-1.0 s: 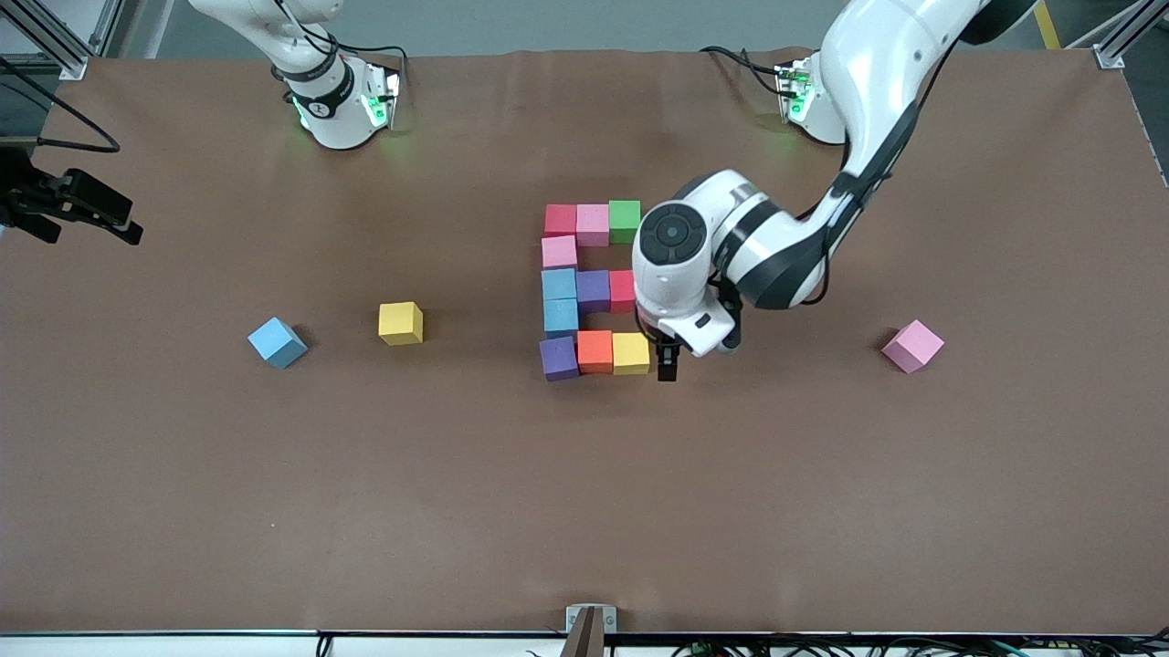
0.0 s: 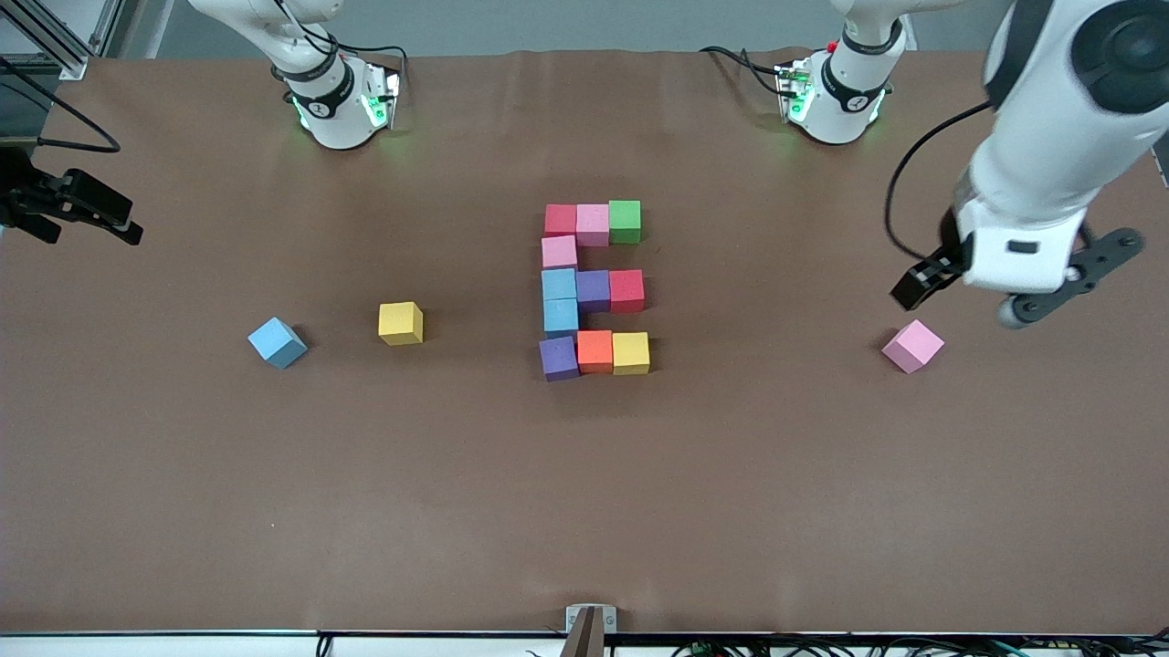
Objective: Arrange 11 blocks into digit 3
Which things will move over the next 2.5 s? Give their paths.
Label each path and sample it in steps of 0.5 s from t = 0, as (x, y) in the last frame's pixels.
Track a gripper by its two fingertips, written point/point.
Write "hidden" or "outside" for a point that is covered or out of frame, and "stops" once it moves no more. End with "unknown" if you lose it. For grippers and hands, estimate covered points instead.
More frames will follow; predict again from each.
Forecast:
robot's left gripper: (909, 303)/(970, 261) (950, 266)/(1026, 240) (974, 246)/(1050, 234) (966, 257)/(1042, 250) (955, 234)/(1029, 231) (975, 212)/(1054, 214)
robot's right gripper: (62, 237)/(138, 238) (59, 240)/(135, 242) (85, 241)/(163, 239) (82, 241)/(160, 240) (78, 242)/(157, 241) (67, 242)/(147, 240)

